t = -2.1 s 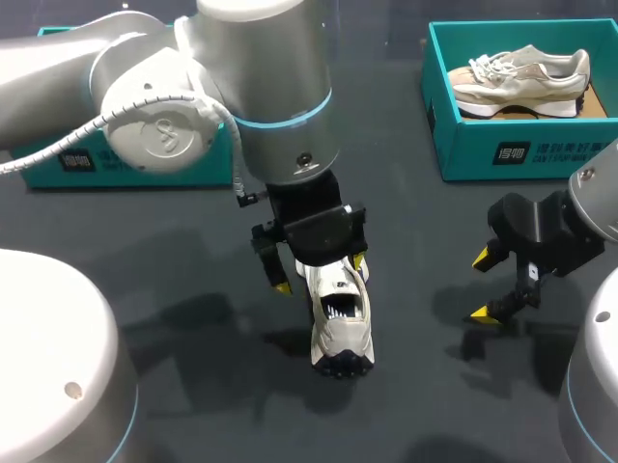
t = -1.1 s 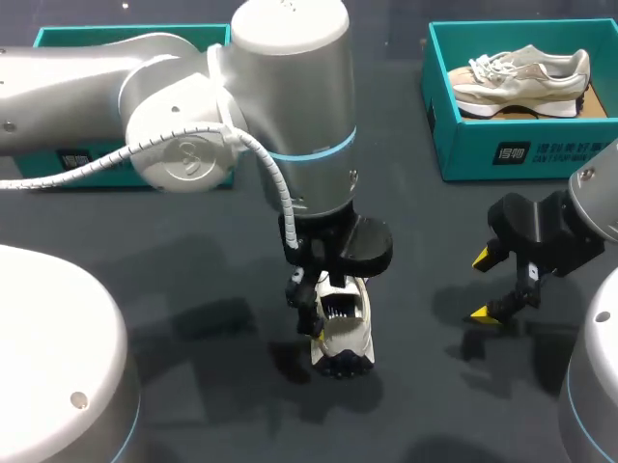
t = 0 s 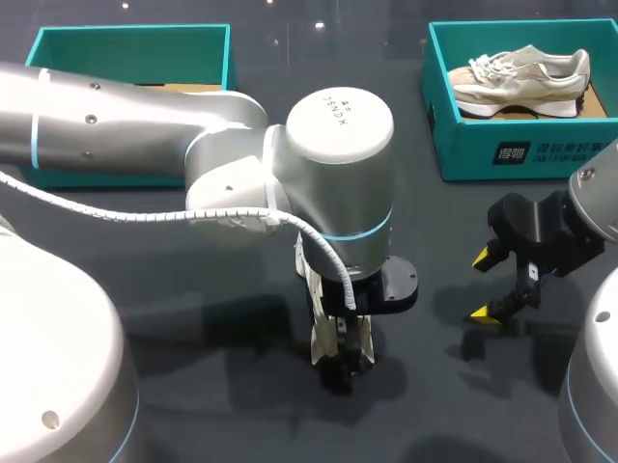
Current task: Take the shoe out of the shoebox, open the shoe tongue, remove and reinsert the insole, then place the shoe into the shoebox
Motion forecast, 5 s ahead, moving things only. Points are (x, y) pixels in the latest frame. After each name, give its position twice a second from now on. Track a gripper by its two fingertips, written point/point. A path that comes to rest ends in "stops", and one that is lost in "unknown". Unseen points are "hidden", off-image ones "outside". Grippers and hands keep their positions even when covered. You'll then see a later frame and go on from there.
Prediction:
white sneaker with black patch: (335, 301) (335, 301) (335, 301) (335, 300) (334, 295) (328, 261) (311, 208) (288, 171) (239, 134) (191, 97) (137, 58)
robot's left gripper: (350, 319)/(355, 370) (348, 331)/(354, 380) (351, 344)/(355, 377) (345, 345)/(348, 375) (341, 354)/(341, 363) (332, 325)/(331, 335) (301, 260)/(299, 269) (277, 228)/(275, 237) (244, 187)/(242, 196) (154, 122)/(151, 130) (134, 106)/(133, 114)

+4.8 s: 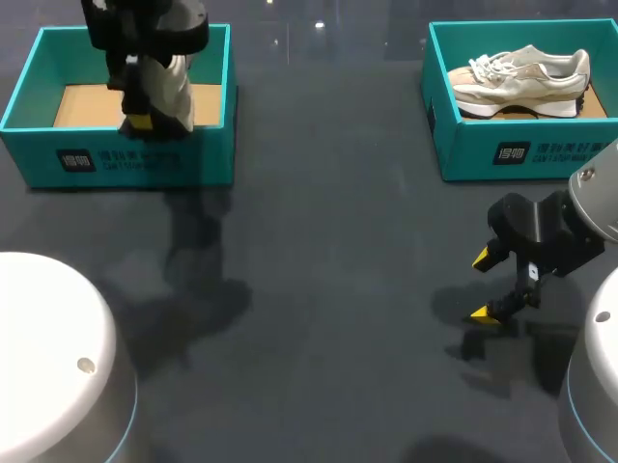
white sneaker with black patch: (162, 74) (99, 34) (50, 12) (39, 6) (44, 4) (50, 4) (62, 6) (73, 7) (86, 13) (94, 28) (104, 54)
robot's left gripper: (147, 119)/(144, 127) (85, 70)/(84, 77) (36, 32)/(34, 38) (24, 16)/(22, 22) outside/(13, 4) (5, 9)/outside outside outside outside outside (20, 47)/(11, 45)

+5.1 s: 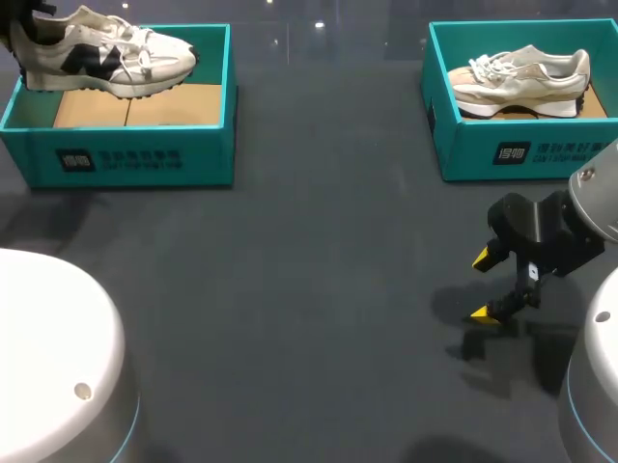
white sneaker with black patch: (105, 58) (109, 66) (119, 79) (128, 99) (132, 115) (134, 124) stops
robot's left gripper: (21, 51)/(12, 48) (21, 53)/(11, 51) (40, 79)/(30, 77) (49, 99)/(40, 97) (50, 115)/(41, 113) (56, 126)/(48, 123) (57, 132)/(49, 130) (59, 130)/(44, 126) (68, 116)/(33, 108) (67, 97)/(18, 88) (41, 75)/outside

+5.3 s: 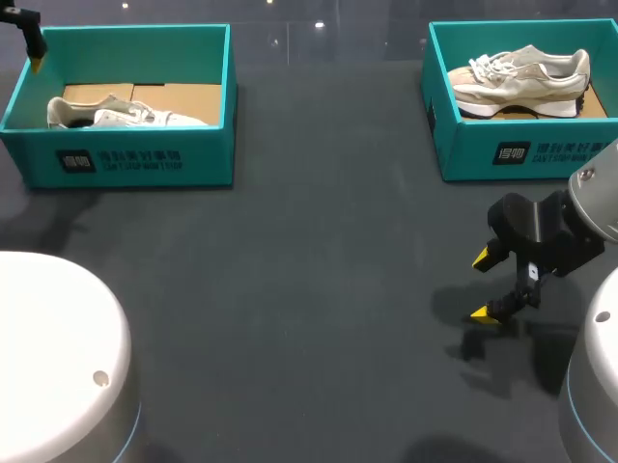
robot's right gripper: (476, 319)/(477, 274) (480, 298)/(488, 256) (503, 216)/(525, 183) (530, 143)/(559, 119) (550, 89)/(587, 73) (549, 87)/(586, 72) (576, 53)/outside (568, 43)/(616, 32) (567, 42)/(613, 30) (568, 42)/(613, 30) (568, 53)/(612, 45)

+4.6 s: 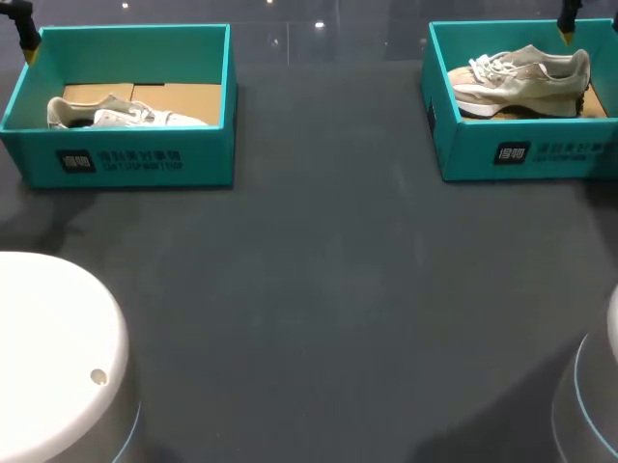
white and beige sneaker: (519, 85) (519, 85) (519, 85) (519, 85) (519, 85) (519, 85) (519, 85) (519, 85) (516, 85) (516, 81) (528, 62)
robot's right gripper: (568, 43)/(613, 31) (567, 55)/(610, 47) (570, 61)/(607, 57) (567, 68)/(602, 65) (566, 75)/(601, 73) (561, 82)/(593, 80) (563, 86)/(593, 84) (562, 90)/(594, 87) (573, 92)/(584, 92) (576, 82)/(587, 81) (593, 65)/(601, 64)

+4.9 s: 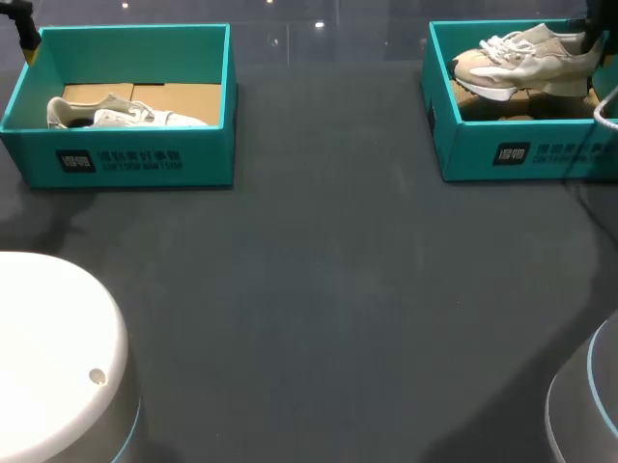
white and beige sneaker: (527, 65) (535, 48) (530, 38) (525, 27) (508, 32) (475, 61) (455, 90) (451, 112) (452, 122) (433, 147) (405, 184)
robot's right gripper: (591, 66)/(600, 65) (606, 48)/(616, 48) outside (609, 16)/outside (589, 36)/(600, 36) (557, 76)/(568, 76) (543, 102)/(555, 103) (548, 124)/(561, 124) (548, 133)/(560, 134) (540, 154)/(552, 154) (494, 202)/(505, 203)

